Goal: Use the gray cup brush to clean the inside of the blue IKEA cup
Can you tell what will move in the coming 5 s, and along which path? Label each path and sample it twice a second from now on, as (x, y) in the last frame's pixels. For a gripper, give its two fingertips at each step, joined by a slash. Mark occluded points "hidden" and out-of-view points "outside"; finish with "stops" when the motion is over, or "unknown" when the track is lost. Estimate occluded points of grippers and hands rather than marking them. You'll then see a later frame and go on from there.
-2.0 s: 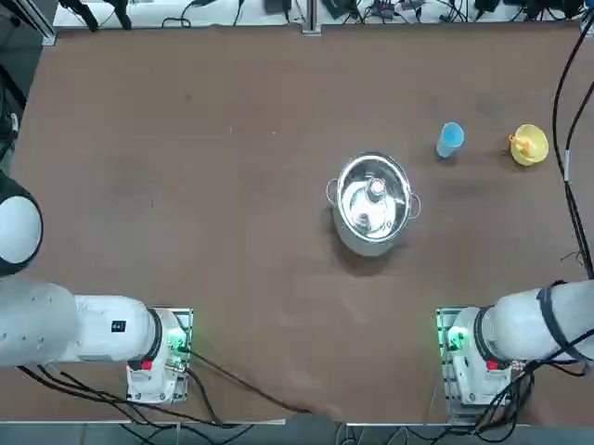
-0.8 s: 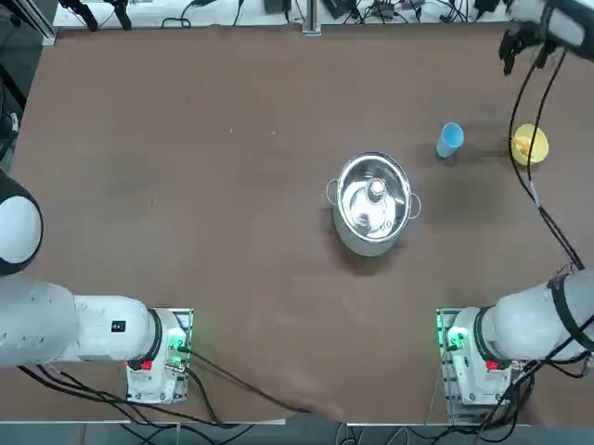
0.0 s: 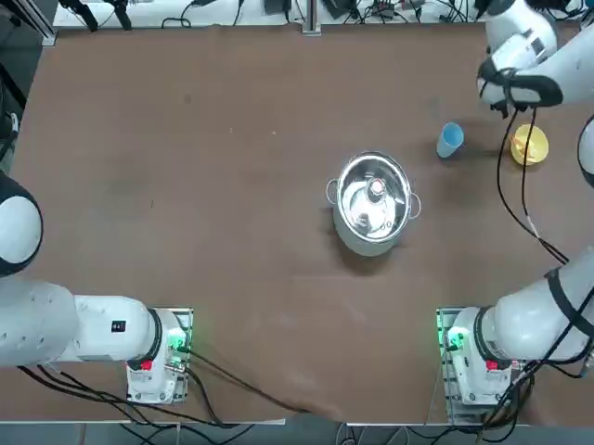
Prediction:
right gripper: (505, 118)/(530, 106) (502, 131)/(525, 118) (500, 138)/(523, 125) (499, 141)/(521, 128) (500, 143)/(520, 131) (501, 144)/(519, 133) (504, 144)/(516, 136) (506, 143)/(514, 138) stops

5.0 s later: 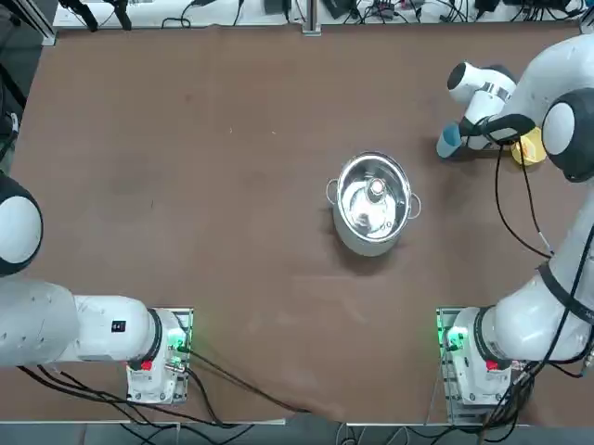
small orange-handled cup brush: (522, 145) (522, 142) (527, 128) (539, 104) (510, 91) (469, 94) (458, 103) (455, 116) (457, 124) stops
right gripper: (509, 142)/(512, 139) (508, 139)/(512, 136) (516, 121)/(520, 118) (532, 91)/(536, 89) (510, 73)/(516, 72) (472, 75)/(478, 76) (461, 86)/(467, 87) (457, 102)/(463, 103) (459, 111)/(465, 112) stops

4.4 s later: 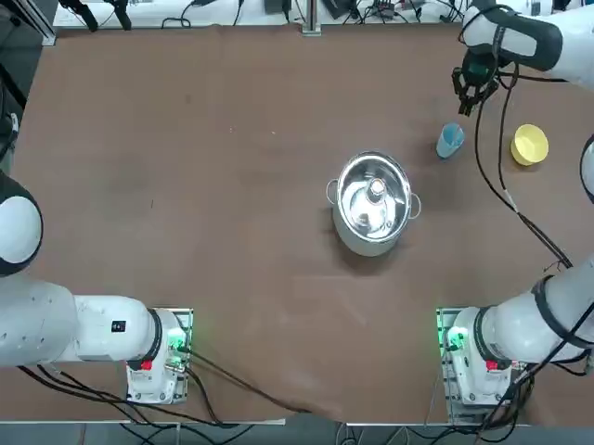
right gripper: (461, 114)/(467, 116) (457, 113)/(462, 115) (452, 112)/(458, 114) (449, 112)/(455, 114) (455, 117)/(461, 118) (462, 119)/(467, 121) (461, 113)/(466, 115) (456, 111)/(462, 113) (450, 115)/(455, 117) (453, 114)/(458, 116) (459, 111)/(464, 113)

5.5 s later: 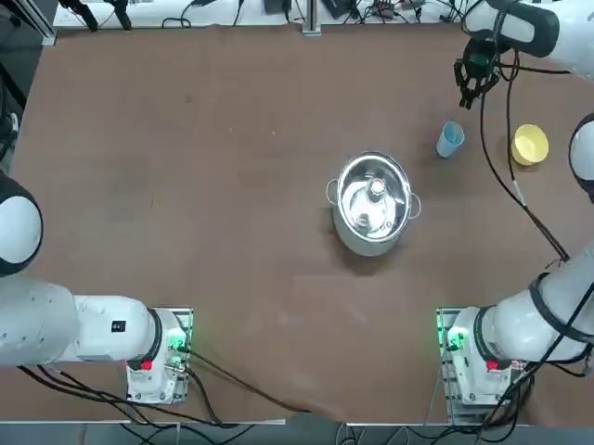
small orange-handled cup brush: (459, 123) (454, 121) (448, 122) (450, 128) (457, 131) (461, 131) (460, 124) (457, 117) (477, 109) (521, 108) (542, 121)
right gripper: (462, 107)/(468, 108) (457, 104)/(462, 106) (450, 106)/(456, 108) (450, 111)/(457, 113) (459, 115)/(464, 117) (465, 116)/(471, 118) (463, 108)/(469, 110) (461, 101)/(466, 103) (479, 94)/(485, 96) (521, 93)/(527, 94) (542, 108)/(548, 108)

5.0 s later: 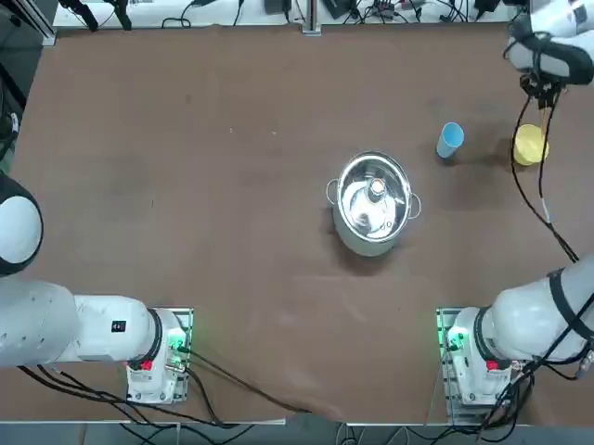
small orange-handled cup brush: (542, 121) (541, 133) (537, 136) (534, 139) (531, 143) (530, 144) (525, 144) stops
right gripper: (542, 108)/(548, 108) (543, 119)/(548, 118) (539, 123)/(545, 122) (533, 126)/(538, 125) (528, 131)/(534, 130) (523, 133)/(537, 131) (516, 134)/(544, 126) (502, 126)/(532, 121) (493, 87)/(524, 85) (495, 38)/(528, 39) (521, 17)/(557, 17)

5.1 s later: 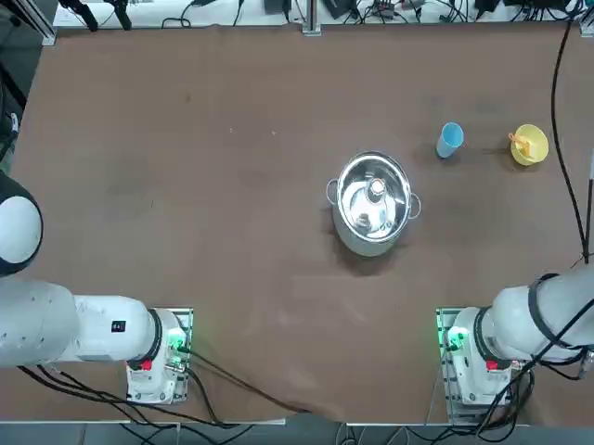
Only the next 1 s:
right gripper: (527, 11)/(564, 12) (531, 15)/(568, 15) (512, 24)/(548, 26)

